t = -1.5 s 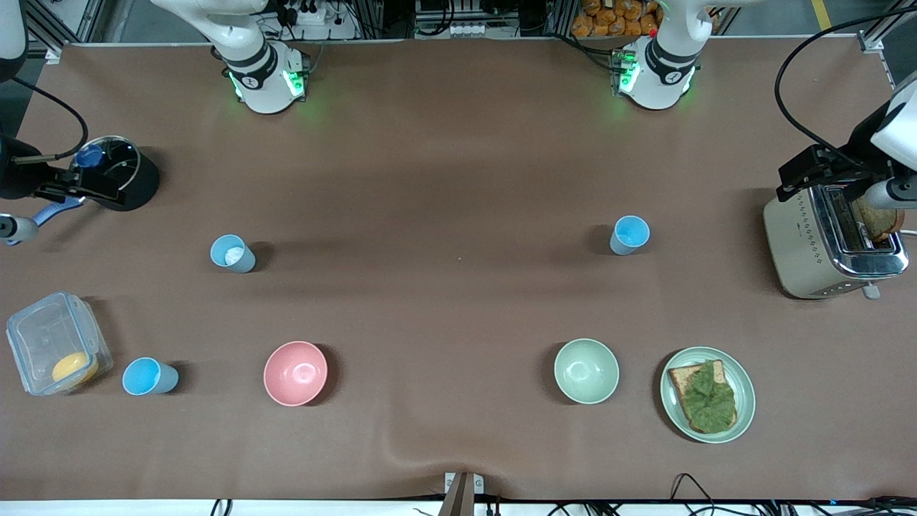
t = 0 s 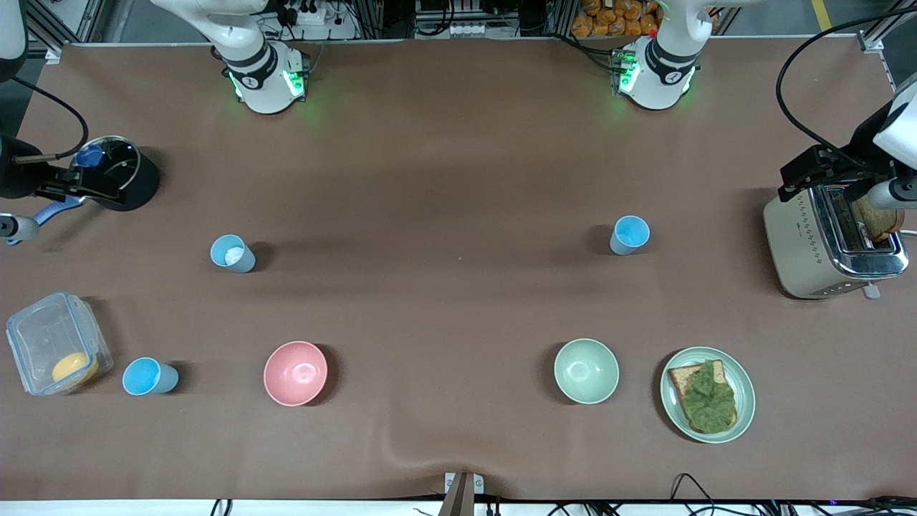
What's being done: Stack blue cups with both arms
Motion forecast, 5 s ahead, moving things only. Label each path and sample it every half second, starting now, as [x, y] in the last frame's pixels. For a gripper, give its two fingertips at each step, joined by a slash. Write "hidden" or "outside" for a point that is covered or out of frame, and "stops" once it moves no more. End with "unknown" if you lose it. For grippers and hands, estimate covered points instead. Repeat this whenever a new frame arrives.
blue cup with white inside bottom: [232, 254] [232, 254] [232, 254] [232, 254] [232, 254] [232, 254] [232, 254] [232, 254] [232, 254] [247, 249] [308, 252]
robot's right gripper: [67, 196]/[122, 198] [67, 196]/[122, 198] [67, 196]/[122, 198] [69, 197]/[124, 199] [95, 221]/[146, 222] [145, 251]/[188, 251] [163, 257]/[202, 253] [183, 252]/[218, 248] [203, 250]/[223, 248] [221, 246]/[223, 246] [294, 247]/[296, 247]

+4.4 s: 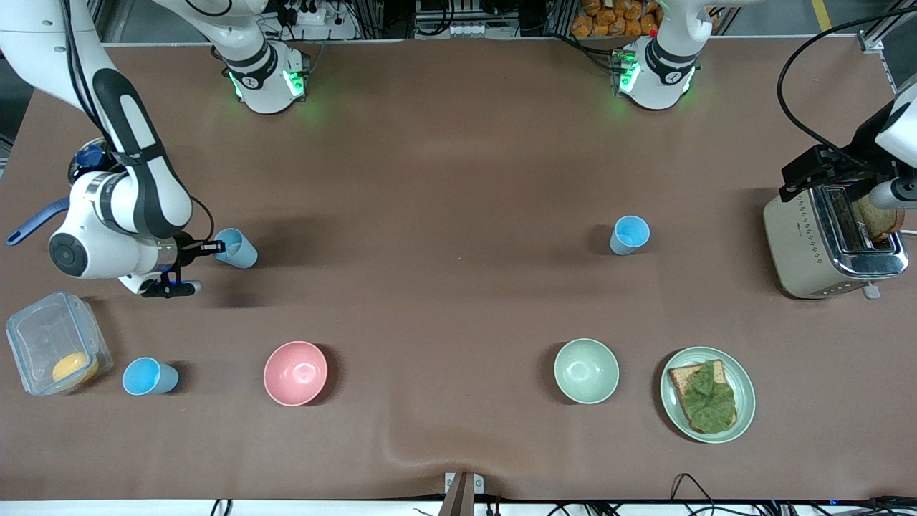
blue cup with white inside bottom: [236, 248] [291, 252] [400, 252] [463, 247] [503, 242] stops
robot's left gripper: [783, 198]/[845, 196] [784, 198]/[846, 196] [784, 198]/[846, 196] [784, 198]/[846, 196] [784, 198]/[846, 196] [784, 198]/[846, 196] [780, 198]/[842, 196] [728, 227]/[785, 230] [670, 243]/[717, 248] [622, 253]/[665, 257] [599, 246]/[638, 248]
robot's right gripper: [220, 246]/[221, 246] [271, 250]/[273, 250] [386, 246]/[388, 246] [468, 244]/[469, 244] [489, 236]/[491, 236] [487, 237]/[510, 243] [410, 245]/[448, 255] [263, 262]/[305, 275] [167, 269]/[210, 275] [103, 233]/[152, 237] [56, 172]/[110, 178]

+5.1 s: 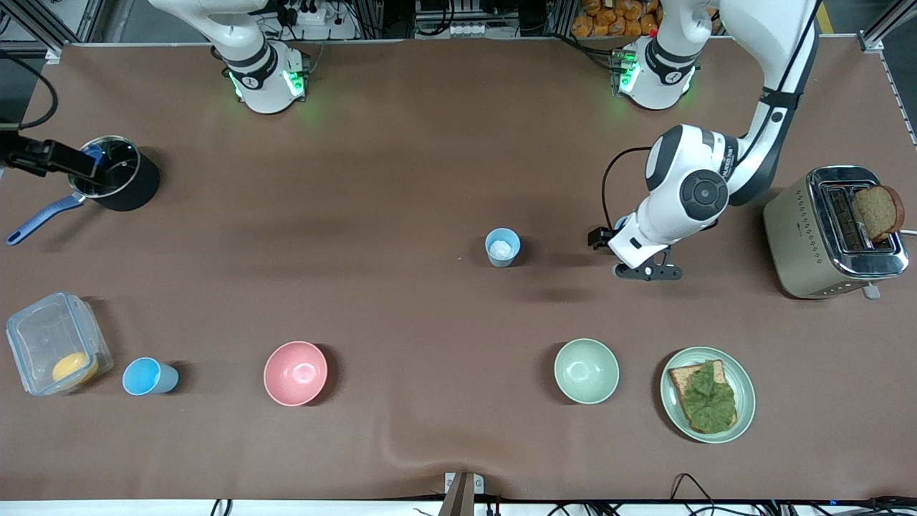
plain blue cup: hidden hidden hidden hidden [622, 242] [571, 240] [511, 233] [503, 238] stops
robot's left gripper: [598, 245]/[637, 247] [596, 236]/[633, 237] [597, 235]/[628, 235] [614, 237]/[617, 237] [617, 237]/[618, 237] [564, 232]/[565, 233] [494, 218]/[496, 218] [497, 225]/[498, 225] [494, 227]/[500, 228] [496, 236]/[514, 240] [588, 257]/[633, 259]

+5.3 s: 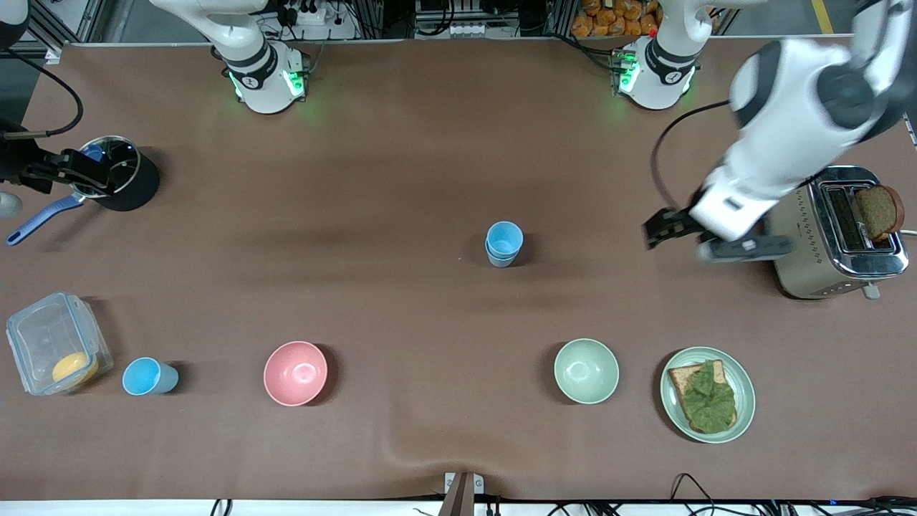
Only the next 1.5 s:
robot's left gripper: [651, 244]/[699, 242] [735, 194]/[786, 187] [783, 193]/[840, 183] [790, 197]/[846, 186]

